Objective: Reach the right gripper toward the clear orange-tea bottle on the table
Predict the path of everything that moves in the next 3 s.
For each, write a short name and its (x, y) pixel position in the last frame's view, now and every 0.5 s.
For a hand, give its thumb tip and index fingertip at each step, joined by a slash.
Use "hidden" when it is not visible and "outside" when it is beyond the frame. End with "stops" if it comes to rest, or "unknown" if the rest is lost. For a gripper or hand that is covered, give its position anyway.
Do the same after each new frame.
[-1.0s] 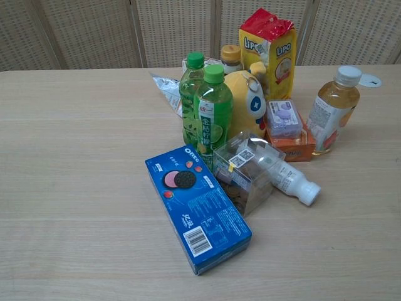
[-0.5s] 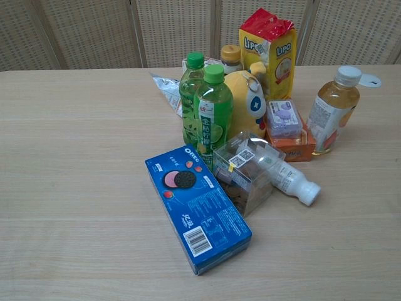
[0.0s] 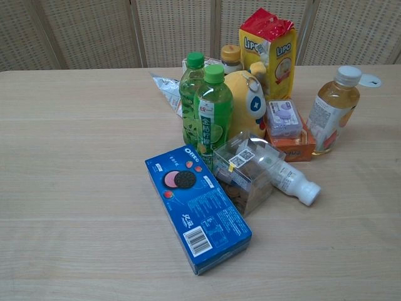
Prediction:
clear orange-tea bottle: (333, 112) (333, 112) (333, 112) (333, 118) (334, 105) (330, 53) (330, 13)
five-fingered robot hand: outside (358, 92)/(367, 38) (330, 102)/(345, 55) (321, 92)/(341, 54) (324, 66)/(338, 49) (322, 34)/(337, 17) outside

